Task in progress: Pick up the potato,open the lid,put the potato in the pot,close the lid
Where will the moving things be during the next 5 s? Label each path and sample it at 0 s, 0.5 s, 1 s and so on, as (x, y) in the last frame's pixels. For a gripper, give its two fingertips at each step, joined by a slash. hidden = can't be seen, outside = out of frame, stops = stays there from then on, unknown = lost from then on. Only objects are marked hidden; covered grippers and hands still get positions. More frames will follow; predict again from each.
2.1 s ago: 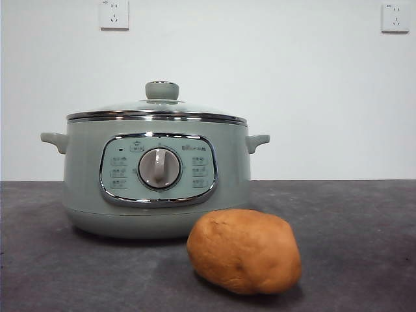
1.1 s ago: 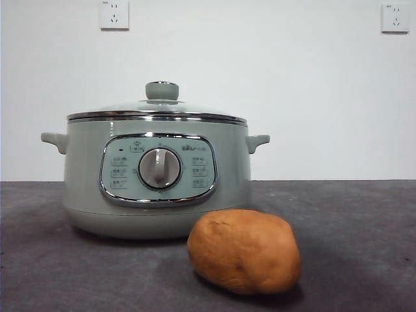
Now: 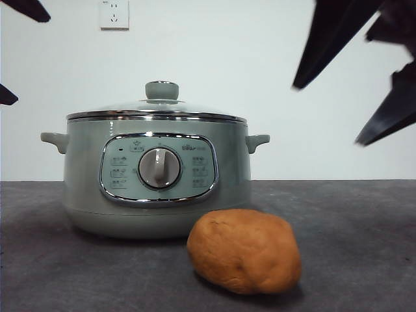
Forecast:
orange-brown potato: (244, 252) (244, 252) (253, 232) (294, 139) (325, 64) (305, 44) (232, 43) (178, 75) hidden hidden hidden
glass pot lid with green knob: (158, 108) (158, 108) (158, 108) (158, 108) (158, 108) (152, 97) (110, 81) (41, 86) (25, 88) (47, 88) (113, 90)
left gripper: (48, 19)/(16, 101) (51, 20)/(18, 102) (78, 26)/(40, 94) (159, 53)/(113, 77) (191, 90)/(148, 97) (173, 79)/(144, 81) (130, 58)/(102, 60) (62, 66)/(34, 65) (46, 68)/(17, 67) (68, 68)/(39, 67) (134, 69)/(105, 70)
right gripper: (297, 87)/(359, 143) (207, 200)/(282, 213) (222, 260)/(293, 234) (276, 160)/(327, 142) (304, 80)/(367, 67) (282, 57)/(344, 49) (208, 50)/(261, 52) (150, 113)/(197, 117) (138, 135)/(194, 144) (133, 121)/(198, 135) outside

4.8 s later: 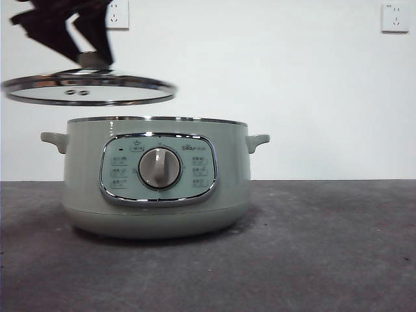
glass pot lid with green knob: (90, 85) (151, 100) (159, 106) stops
left gripper: (110, 64)/(82, 64) (172, 78)/(144, 81) (180, 91)/(151, 93) (180, 94)/(151, 94) (185, 56)/(143, 66) outside outside outside outside outside outside

